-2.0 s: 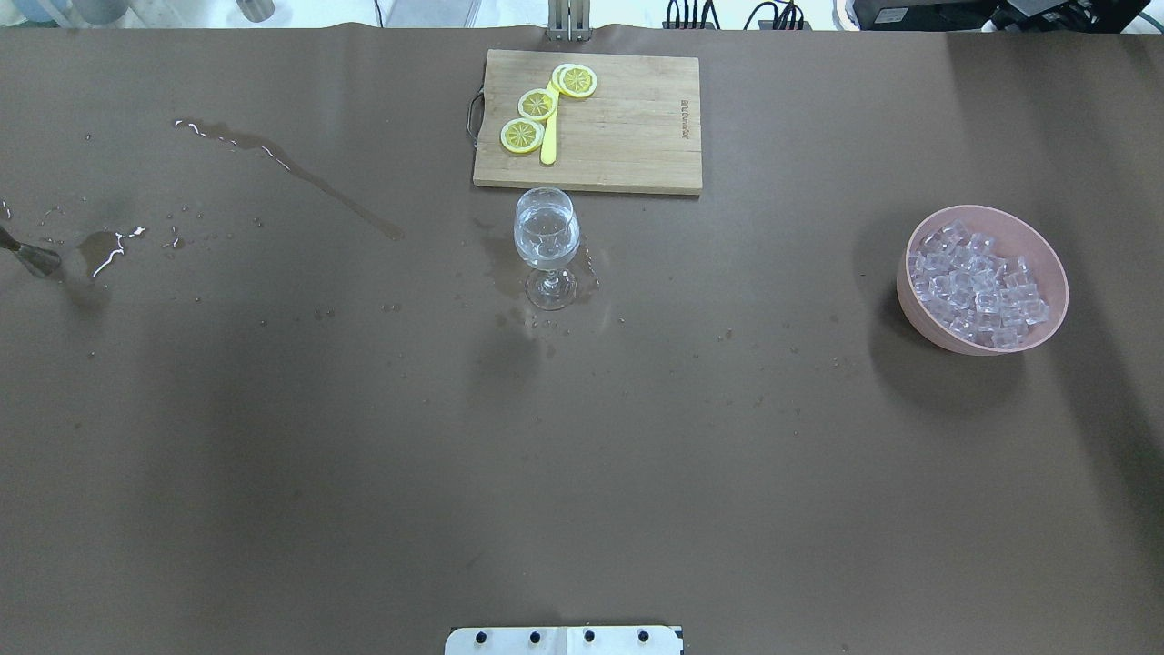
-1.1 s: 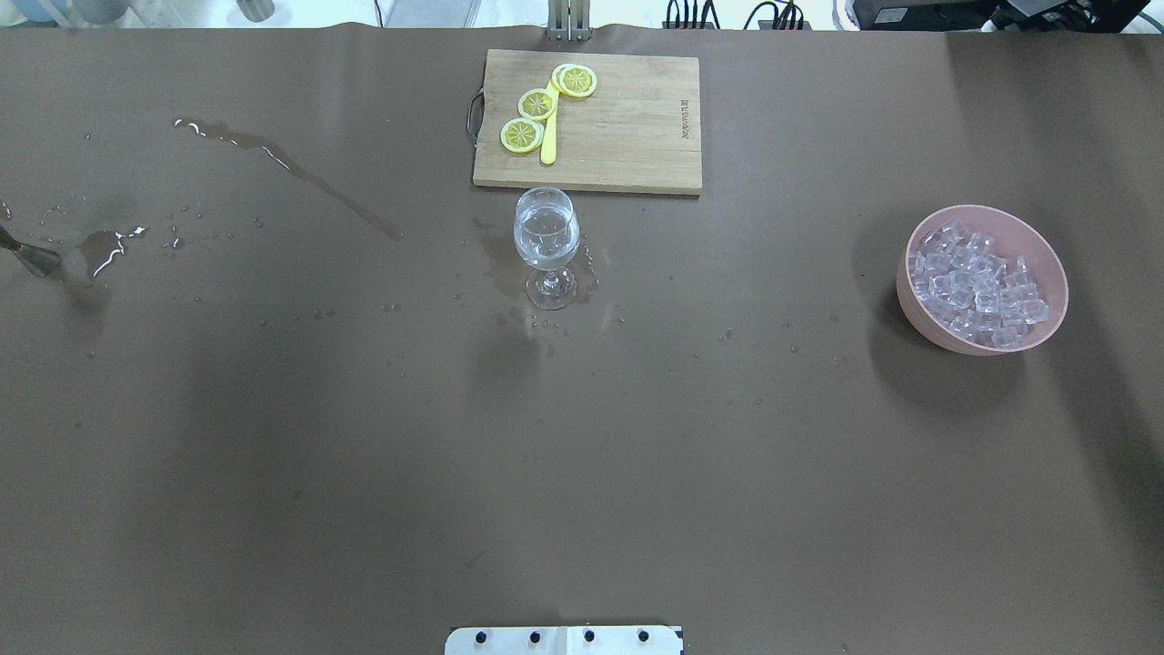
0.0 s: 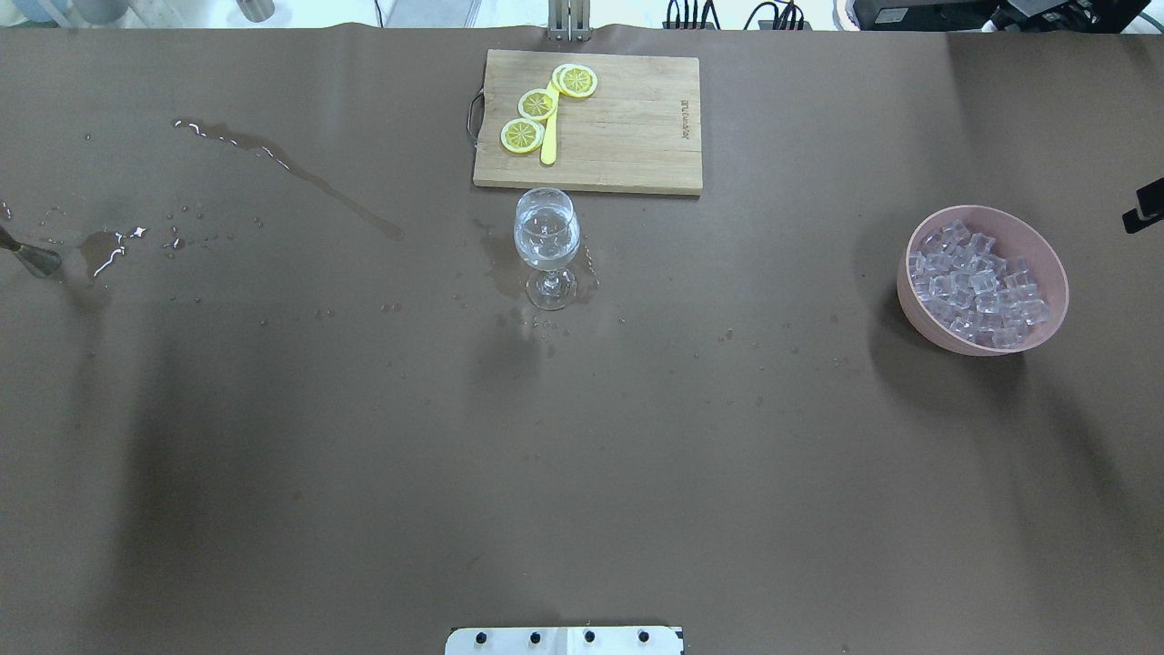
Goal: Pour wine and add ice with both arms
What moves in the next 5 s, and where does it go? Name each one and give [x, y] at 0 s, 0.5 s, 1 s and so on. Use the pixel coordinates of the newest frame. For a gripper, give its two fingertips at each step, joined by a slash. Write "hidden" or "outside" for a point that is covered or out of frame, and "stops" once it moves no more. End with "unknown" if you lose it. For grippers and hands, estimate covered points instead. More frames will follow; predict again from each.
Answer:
robot's left gripper: outside outside outside outside/[18, 232] outside/[29, 237] outside/[41, 244] outside/[63, 248] [2, 241]/[60, 253] [2, 249]/[47, 258] stops
robot's right gripper: [1133, 223]/outside [1035, 220]/[1112, 217] [1003, 226]/[1078, 223] [982, 246]/[1055, 243] [968, 257]/[1040, 254] [968, 267]/[1034, 264] [954, 272]/[1015, 268] [951, 274]/[1005, 271] [958, 276]/[1001, 274] [963, 281]/[1007, 279] [966, 284]/[1008, 282]

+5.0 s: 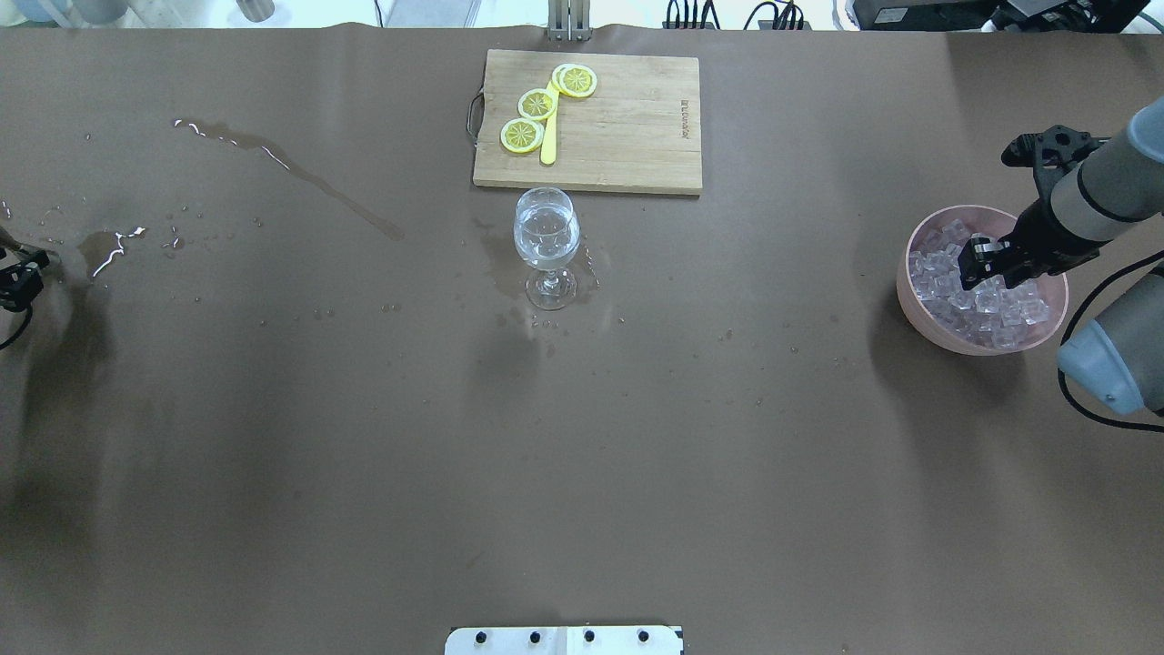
steel jigger: [16, 247] [16, 247] [16, 247] [16, 247] [16, 247] [18, 242] [21, 232] [24, 222] [14, 168] [24, 114] [42, 64]
clear ice cube: [984, 282] [986, 285] [984, 283] [972, 270] [938, 238] [877, 211] [789, 190] [701, 169] [623, 164] [585, 167] [568, 168]
robot's left gripper: [4, 248]/[45, 256] [8, 246]/[47, 253] [6, 243]/[43, 249] [5, 240]/[36, 245] [5, 238]/[34, 243] [9, 238]/[31, 242] [16, 237]/[31, 240] [24, 215]/[39, 218] [9, 157]/[26, 160] [23, 110]/[42, 114] [57, 50]/[78, 57]
robot's right gripper: [967, 284]/[1007, 282] [971, 285]/[1000, 284] [973, 284]/[990, 283] [967, 272]/[984, 271] [950, 240]/[969, 240] [856, 220]/[875, 222] [770, 202]/[789, 205] [690, 173]/[709, 178] [612, 168]/[631, 173] [576, 171]/[595, 177] [558, 170]/[577, 176]

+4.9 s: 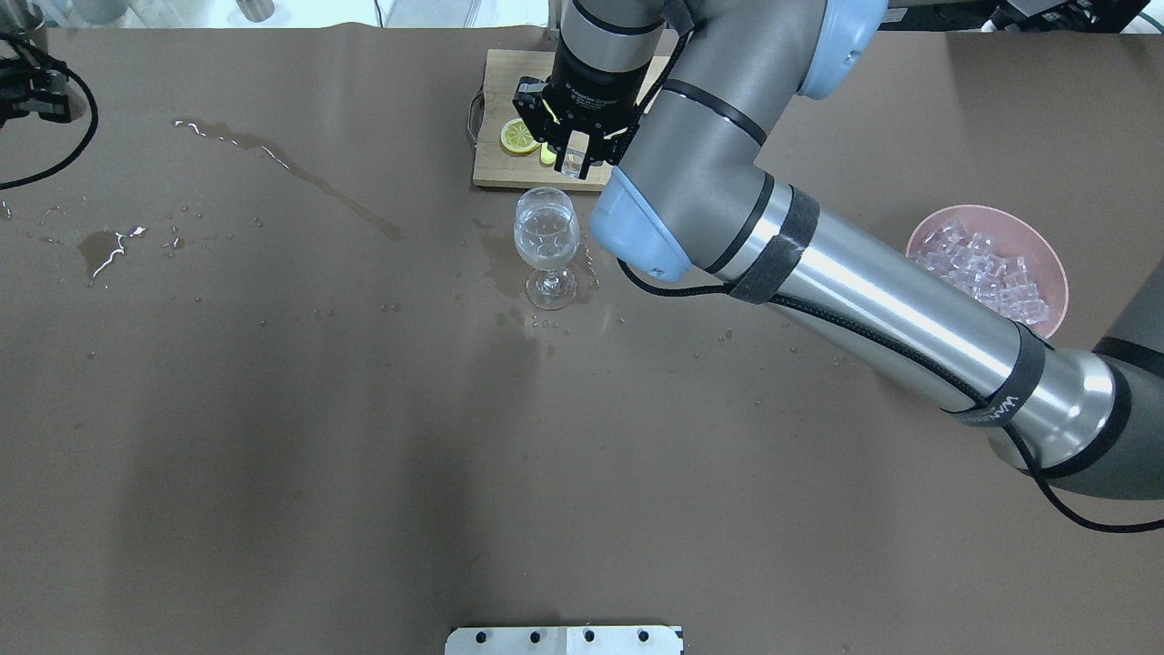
steel jigger: [42, 64] hidden hidden hidden hidden hidden hidden hidden hidden [455, 156] [463, 160]
clear ice cube: [571, 166] [553, 180] [543, 189] [541, 207] [543, 228] [546, 233] [546, 233] [546, 233] [546, 233] [546, 233] hidden
robot's left gripper: [43, 63]/[64, 69] [163, 30]/[185, 38] [252, 43]/[273, 52] [289, 63]/[309, 73] [308, 75]/[328, 85] [325, 74]/[344, 84] [335, 78]/[354, 89] [384, 106]/[403, 115] [431, 150]/[450, 159] [438, 169]/[456, 178] [449, 166]/[465, 176]
robot's right gripper: [564, 170]/[582, 175] [543, 183]/[561, 188] [533, 196]/[552, 202] [532, 201]/[552, 207] [525, 199]/[560, 210] [549, 164]/[596, 178] [681, 115]/[740, 123] [844, 92]/[916, 91] [997, 145]/[1075, 138] [1124, 195]/outside outside

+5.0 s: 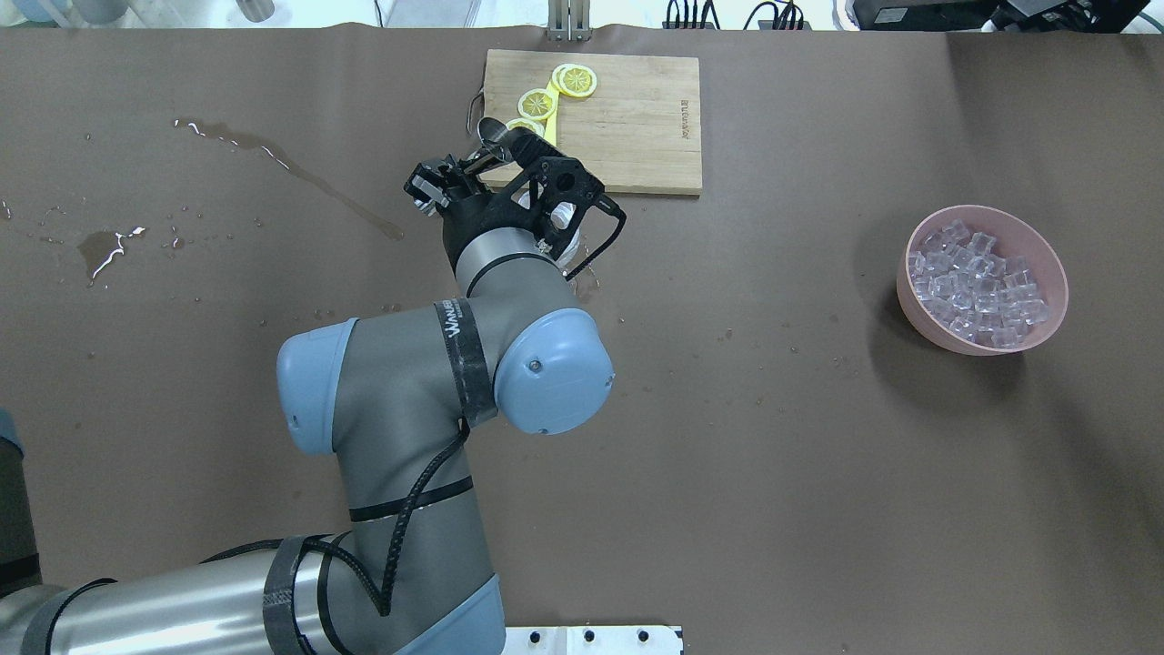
steel jigger: [464, 160] [469, 163] [467, 170] [467, 186] [476, 186] [477, 184] [475, 182] [470, 172] [449, 148] [347, 94] [214, 86]
robot's left gripper: [449, 165]/[466, 175] [451, 162]/[467, 173] [451, 166]/[465, 178] [450, 181]/[462, 193] [460, 179]/[471, 191] [462, 177]/[472, 190] [457, 174]/[466, 187] [466, 167]/[477, 179] [432, 150]/[449, 161] [342, 92]/[361, 101] [203, 77]/[224, 85]

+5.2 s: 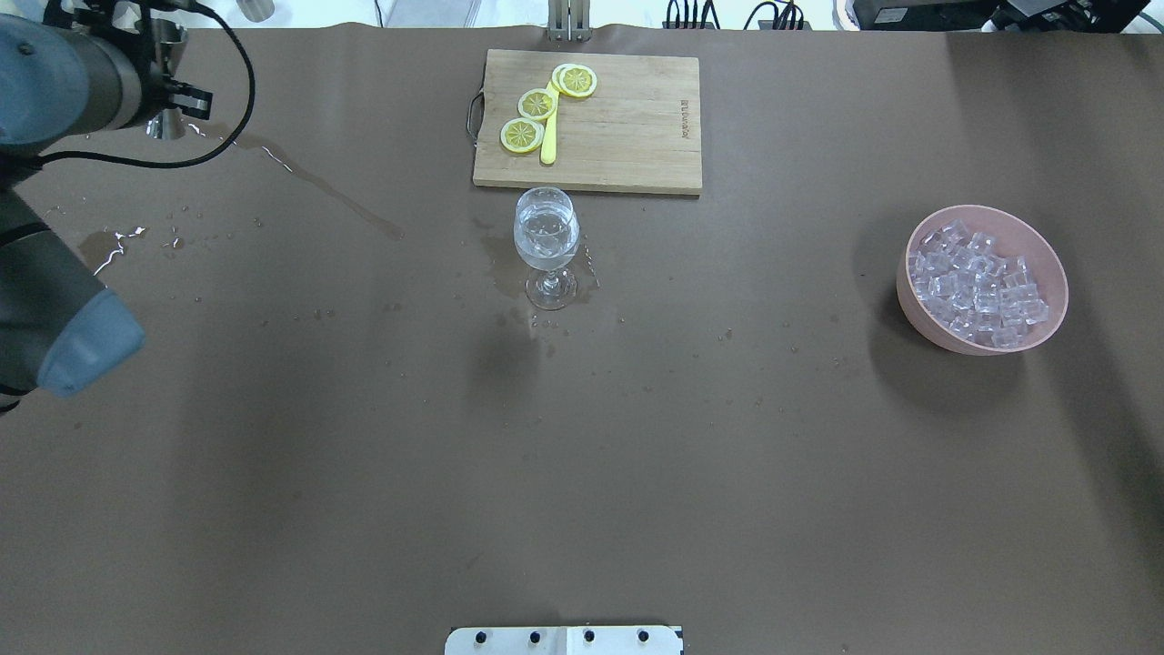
steel jigger: [166, 84] [99, 116] [57, 156] [42, 175] [29, 179] [12, 198] [6, 225] [2, 242] stops
robot's left gripper: [162, 85]/[183, 92] [96, 124]/[115, 128] [58, 165]/[75, 168] [51, 185]/[67, 188] [32, 177]/[48, 180] [7, 191]/[23, 194] outside/[3, 213] outside outside outside/[3, 223] outside

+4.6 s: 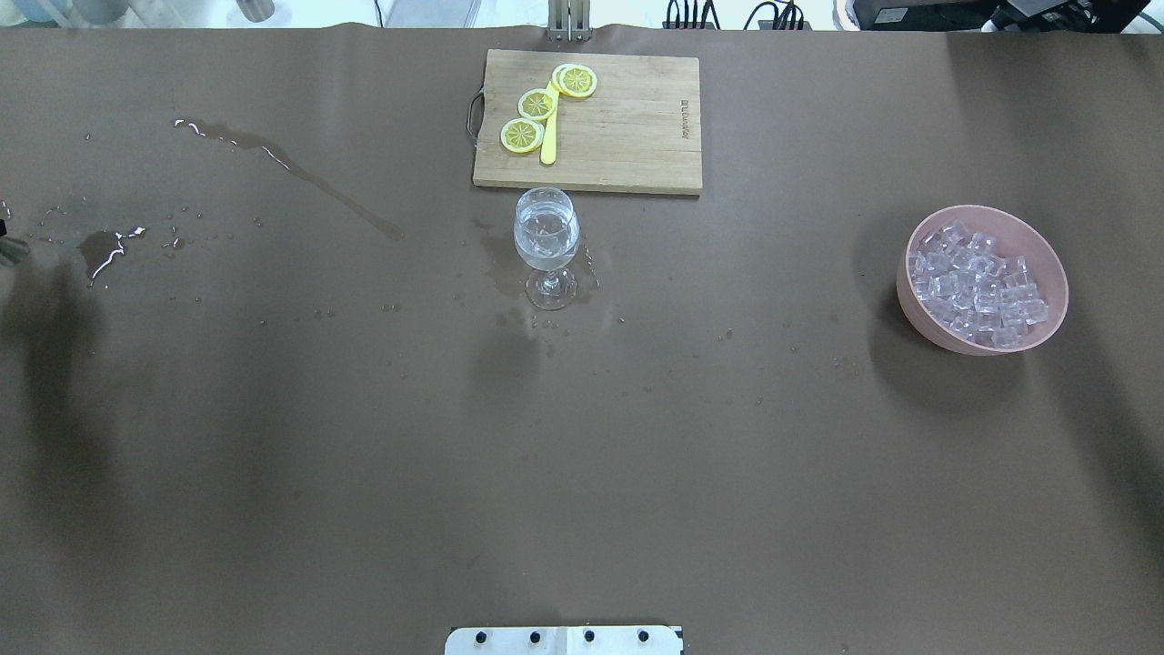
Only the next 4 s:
robot's left gripper: outside/[1, 227] outside outside outside outside outside outside outside outside

